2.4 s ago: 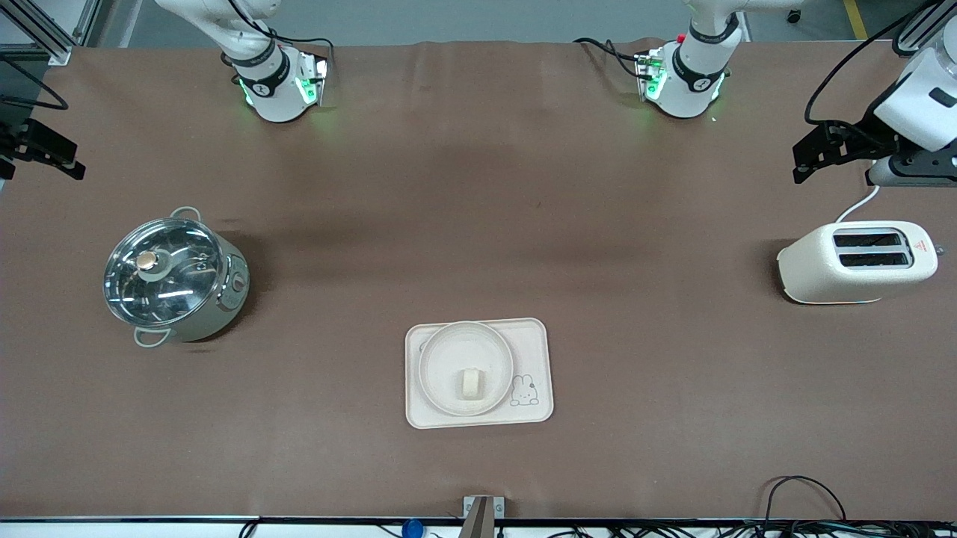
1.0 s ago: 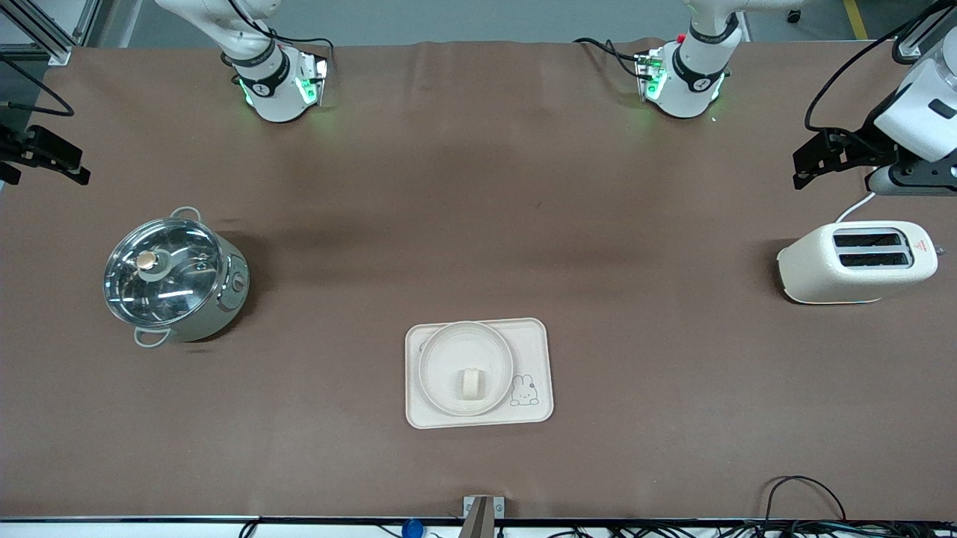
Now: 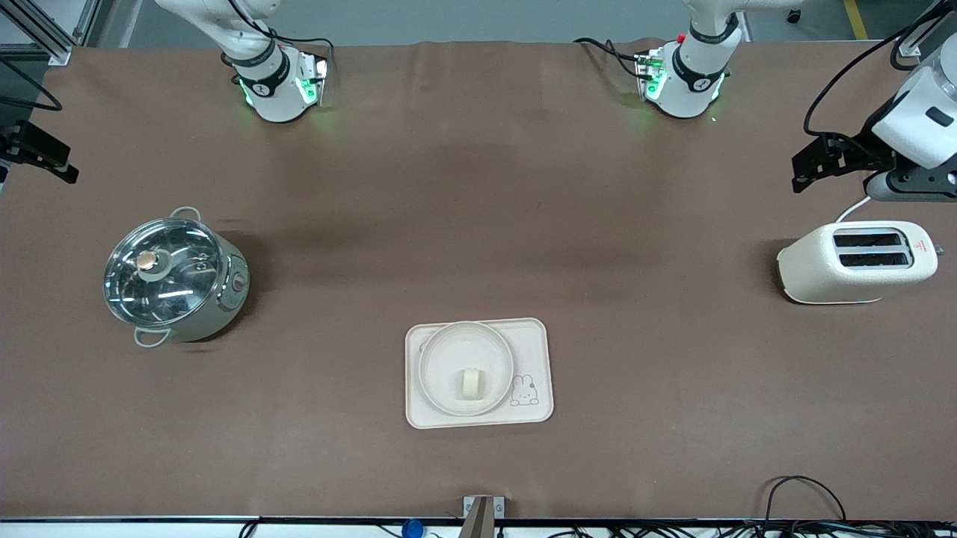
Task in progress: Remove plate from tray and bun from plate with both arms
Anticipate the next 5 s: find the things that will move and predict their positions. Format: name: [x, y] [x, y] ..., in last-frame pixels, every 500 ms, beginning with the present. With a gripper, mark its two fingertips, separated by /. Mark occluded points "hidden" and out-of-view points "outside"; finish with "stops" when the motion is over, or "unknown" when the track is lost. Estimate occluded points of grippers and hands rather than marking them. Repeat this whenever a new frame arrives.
round white plate: [465, 368] [465, 368] [465, 368] [465, 368] [465, 368] [465, 368] [469, 369] [474, 361] [482, 338] [486, 286] [470, 263]
small white bun: [471, 384] [471, 384] [471, 384] [471, 384] [471, 384] [471, 384] [475, 385] [479, 379] [485, 359] [489, 307] [473, 283]
robot's left gripper: [797, 188]/[862, 189] [797, 192]/[861, 193] [797, 193]/[862, 194] [798, 194]/[862, 195] [799, 198]/[863, 199] [796, 202]/[860, 203] [795, 204]/[858, 205] [795, 205]/[858, 206] [795, 205]/[858, 206] [794, 205]/[858, 206] [767, 231]/[825, 229]
robot's right gripper: [6, 177]/[73, 178] [9, 178]/[75, 179] [26, 179]/[89, 178] [227, 275]/[272, 267] [371, 331]/[408, 331] [395, 353]/[428, 355] [416, 364]/[435, 364] [425, 370]/[426, 370] [433, 359]/[434, 359] [443, 288]/[445, 288] [426, 268]/[427, 268]

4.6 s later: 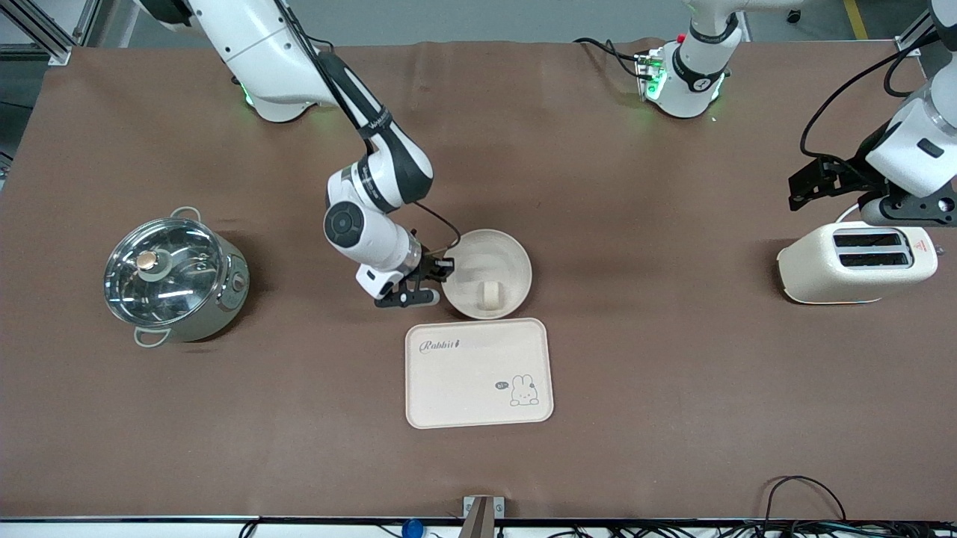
round white plate: [486, 273] [468, 262] stops
small white bun: [489, 294] [471, 281] [474, 278] [474, 278] [474, 278] hidden hidden hidden [630, 317] [672, 332] [673, 333]
robot's left gripper: [794, 206]/[857, 207] [756, 238]/[813, 235] [683, 271]/[732, 258] [553, 293]/[597, 280] [472, 291]/[510, 279] [458, 286]/[488, 277] [467, 284]/[480, 279] [497, 296]/[508, 290] [640, 334]/[652, 325] [670, 344]/[681, 335] [674, 363]/[704, 339]
robot's right gripper: [442, 280]/[443, 280] [425, 267]/[426, 267] [417, 268]/[436, 266] [336, 304]/[373, 306] [201, 284]/[242, 285] [101, 227]/[150, 223] [67, 201]/[123, 197] [46, 187]/[112, 182] [39, 187]/[106, 184] stops

